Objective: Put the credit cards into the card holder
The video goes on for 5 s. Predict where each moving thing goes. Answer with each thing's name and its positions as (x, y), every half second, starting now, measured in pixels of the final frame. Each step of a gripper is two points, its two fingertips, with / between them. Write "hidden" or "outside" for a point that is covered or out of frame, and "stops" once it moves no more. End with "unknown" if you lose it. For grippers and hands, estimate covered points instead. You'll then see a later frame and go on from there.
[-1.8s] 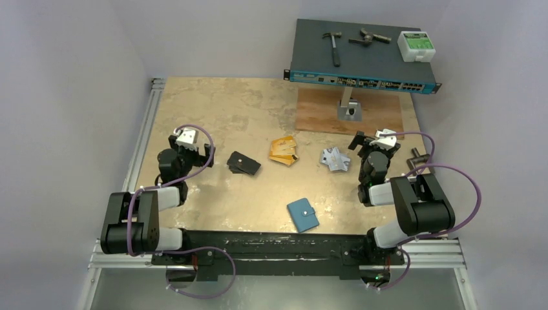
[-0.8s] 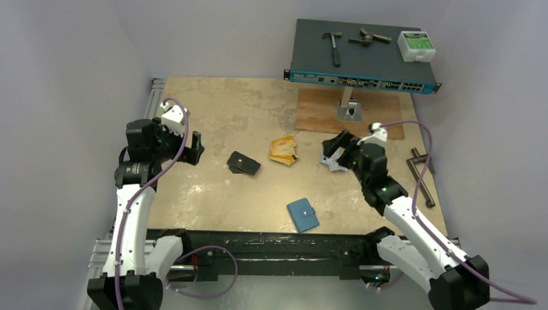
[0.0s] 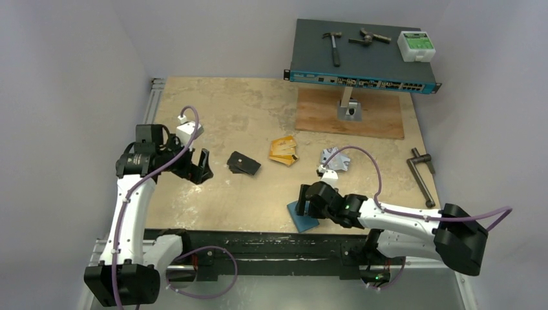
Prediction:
blue card holder: (302, 215) (294, 214) (287, 205) (279, 186) (272, 174) (266, 169) (259, 165) (256, 165) stops
robot's left gripper: (193, 163)/(213, 174) (229, 176)/(244, 189) (243, 180)/(260, 188) (252, 183)/(268, 187) (261, 178)/(270, 181) (264, 174)/(266, 174) (253, 168)/(255, 168) stops
robot's right gripper: (297, 207)/(317, 209) (300, 206)/(301, 207) (296, 198)/(297, 198) (290, 175)/(291, 176) (284, 166)/(285, 167) (279, 165)/(280, 166) (268, 164)/(286, 168) (259, 163)/(271, 161) (255, 163)/(269, 161) (256, 160)/(262, 160) (256, 162)/(263, 162)

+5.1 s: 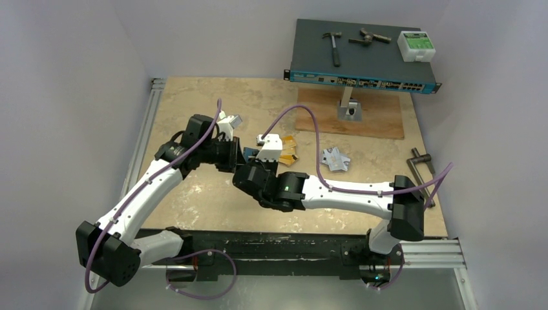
blue card holder: (253, 164) (253, 165) (257, 166) (258, 166) (267, 171) (283, 179) (285, 198) (269, 205) (261, 209) (267, 211) (268, 214)
robot's left gripper: (250, 170)/(252, 170) (250, 171)/(252, 171) (254, 170)/(255, 170) (255, 170)/(256, 170) (256, 170)/(257, 171) (250, 169)/(262, 172) (230, 165)/(249, 176) (228, 165)/(245, 180) (232, 174)/(247, 191) (252, 184)/(264, 203) (260, 184)/(269, 207)
robot's right gripper: (256, 162)/(259, 162) (259, 164)/(261, 164) (291, 177)/(293, 177) (282, 172)/(297, 173) (269, 168)/(281, 168) (278, 167)/(280, 167) (281, 192)/(282, 192) (267, 191)/(268, 191) (291, 209)/(292, 210) (291, 203)/(292, 203) (282, 204)/(283, 204)

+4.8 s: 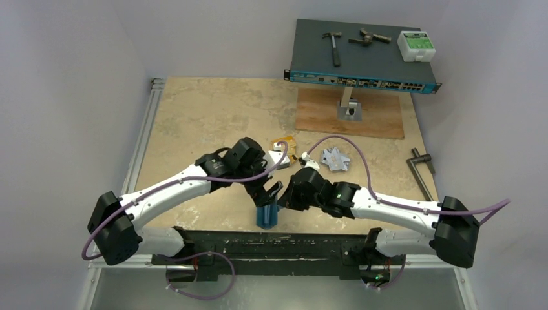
robot's left gripper: (263, 180)/(274, 202) (255, 186)/(262, 209) (254, 186)/(258, 210) (257, 189)/(257, 210) (256, 183)/(260, 207) (246, 172)/(257, 194) (222, 142)/(239, 157) (218, 140)/(233, 155) stops
robot's right gripper: (279, 202)/(280, 202) (290, 210)/(291, 210) (298, 218)/(299, 218) (290, 215)/(292, 215) (293, 209)/(304, 211) (287, 180)/(305, 184) (259, 164)/(277, 165) (250, 165)/(269, 166) (247, 162)/(264, 165) (252, 162)/(260, 164) (256, 165)/(266, 168)

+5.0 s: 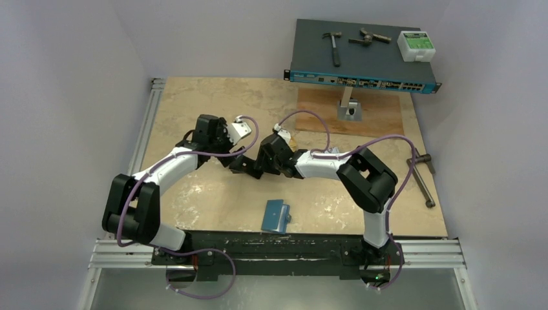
black credit card: (248, 168) (251, 172) (253, 179) (255, 191) stops
robot's left gripper: (221, 137)/(235, 156) (231, 140)/(241, 160) (237, 148)/(240, 172) (233, 146)/(233, 172) (229, 136)/(233, 160) (219, 136)/(228, 159) (215, 142)/(230, 158) (217, 151)/(236, 156) (218, 156)/(237, 157) (218, 156)/(237, 156) (216, 152)/(235, 152)
robot's right gripper: (256, 165)/(266, 168) (257, 168)/(267, 171) (256, 169)/(265, 172) (256, 168)/(265, 171) (249, 160)/(263, 165) (246, 157)/(260, 159) (249, 159)/(259, 161) (246, 160)/(262, 159) (239, 160)/(253, 157) (244, 160)/(257, 156) (248, 162)/(261, 159)

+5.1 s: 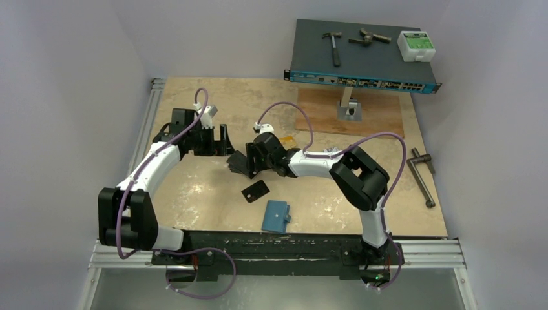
black credit card: (242, 164) (243, 166) (244, 166) (245, 165) (245, 165) (245, 165) (246, 165) (249, 166) (257, 139) (256, 128) (249, 129)
robot's left gripper: (215, 152)/(235, 152) (215, 148)/(234, 154) (223, 148)/(231, 169) (239, 148)/(237, 172) (244, 156)/(238, 178) (246, 158)/(239, 179) (246, 157)/(240, 178) (233, 144)/(235, 168) (214, 128)/(230, 140) (227, 127)/(231, 131) (231, 127)/(232, 129)
robot's right gripper: (249, 164)/(262, 161) (247, 166)/(258, 164) (250, 165)/(260, 164) (253, 163)/(263, 164) (256, 164)/(265, 166) (256, 170)/(262, 171) (256, 171)/(258, 171) (256, 168)/(256, 168) (263, 146)/(263, 146) (272, 133)/(272, 132) (261, 135)/(262, 135)

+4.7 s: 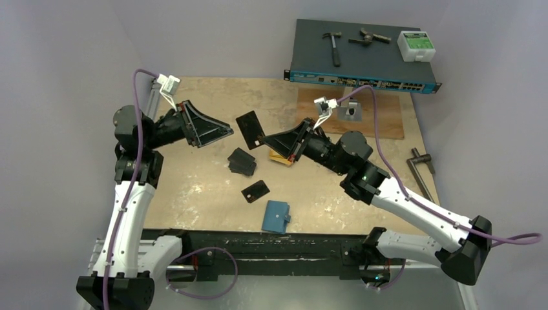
robot's right gripper: (263, 137)/(264, 136) (258, 133)/(259, 133) (254, 134)/(255, 134) (260, 132)/(260, 132) (256, 135)/(256, 134) (256, 135)/(256, 135) (255, 135)/(255, 135) (251, 136)/(251, 136) (243, 140)/(247, 138) (247, 131)/(248, 130) (243, 128)/(244, 128)

